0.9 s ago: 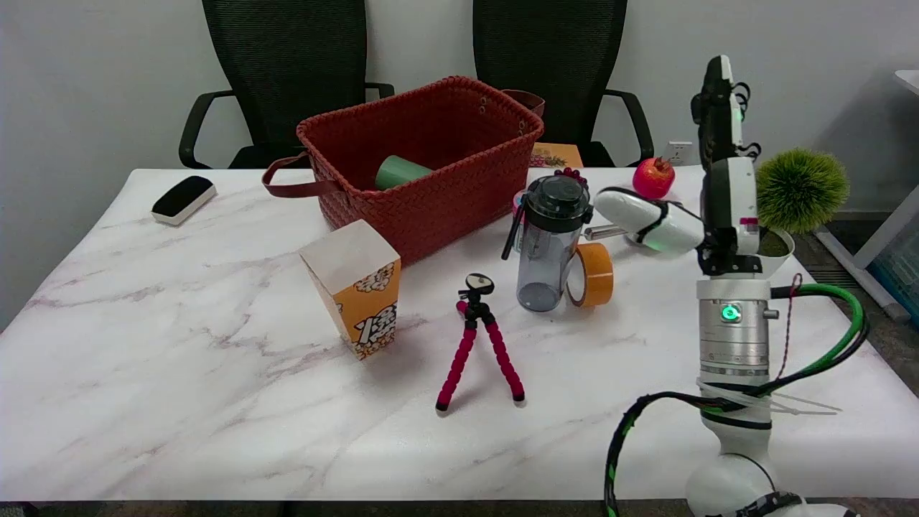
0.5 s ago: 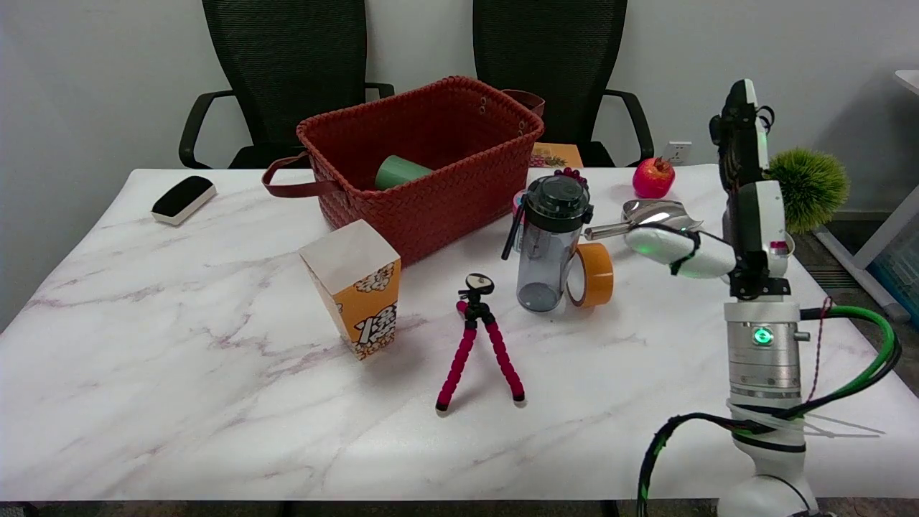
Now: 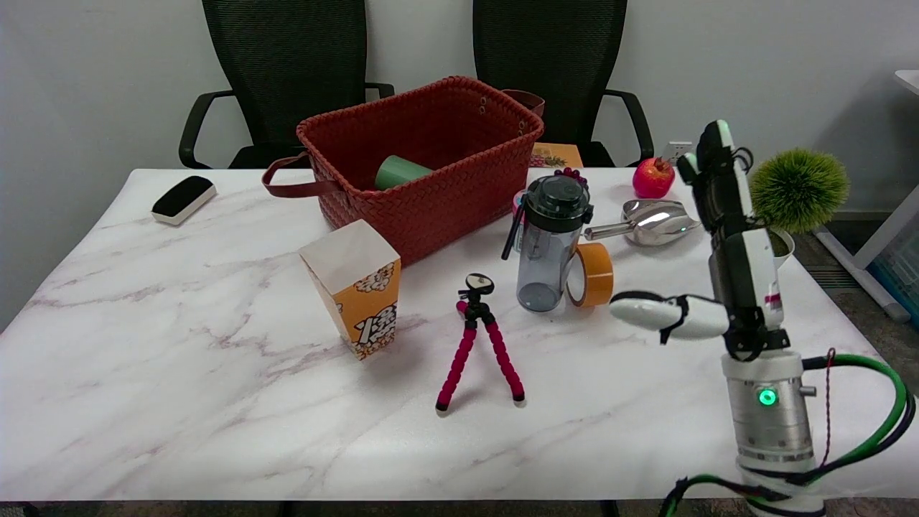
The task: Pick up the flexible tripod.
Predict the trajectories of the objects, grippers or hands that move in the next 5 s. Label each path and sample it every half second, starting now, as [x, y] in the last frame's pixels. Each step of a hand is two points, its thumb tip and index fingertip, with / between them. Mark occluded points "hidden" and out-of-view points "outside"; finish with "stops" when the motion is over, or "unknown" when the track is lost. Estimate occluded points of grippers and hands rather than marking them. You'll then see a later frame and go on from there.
five-fingered robot hand: [613, 304]/[717, 124] [547, 378]/[638, 185] [507, 391]/[583, 210] [491, 372]/[570, 214] [477, 362]/[550, 220] [461, 367]/[526, 234] [448, 371]/[507, 243] [443, 386]/[499, 243] [442, 386]/[496, 243] stops

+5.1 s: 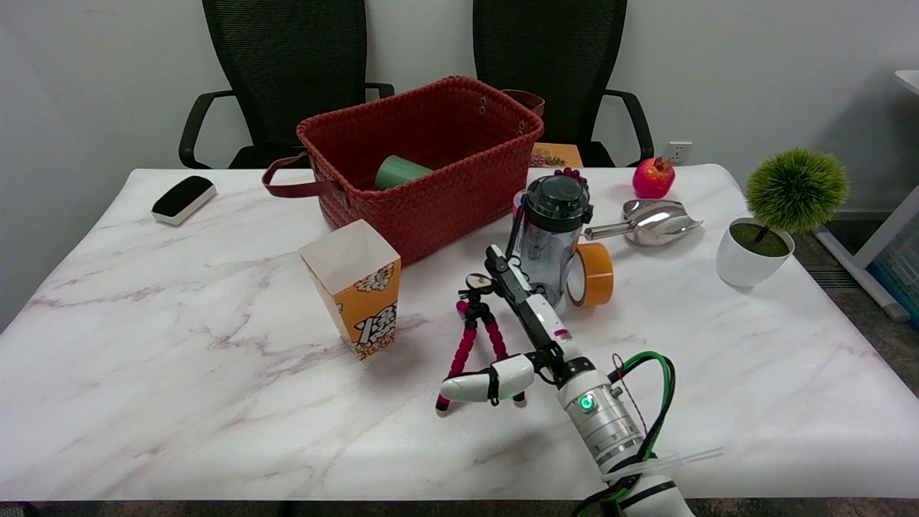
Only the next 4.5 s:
pink and black flexible tripod: [480, 339] [480, 339] [480, 339] [479, 340] [474, 348] [468, 358] [470, 355] [471, 352] [477, 343] [503, 316]
five-fingered robot hand: [442, 388]/[491, 248] [443, 387]/[490, 253] [438, 387]/[483, 255] [431, 387]/[476, 256] [426, 380]/[469, 257] [421, 373]/[462, 260] [423, 365]/[462, 277] [425, 358]/[461, 294] [429, 345]/[467, 304] [435, 322]/[471, 292]

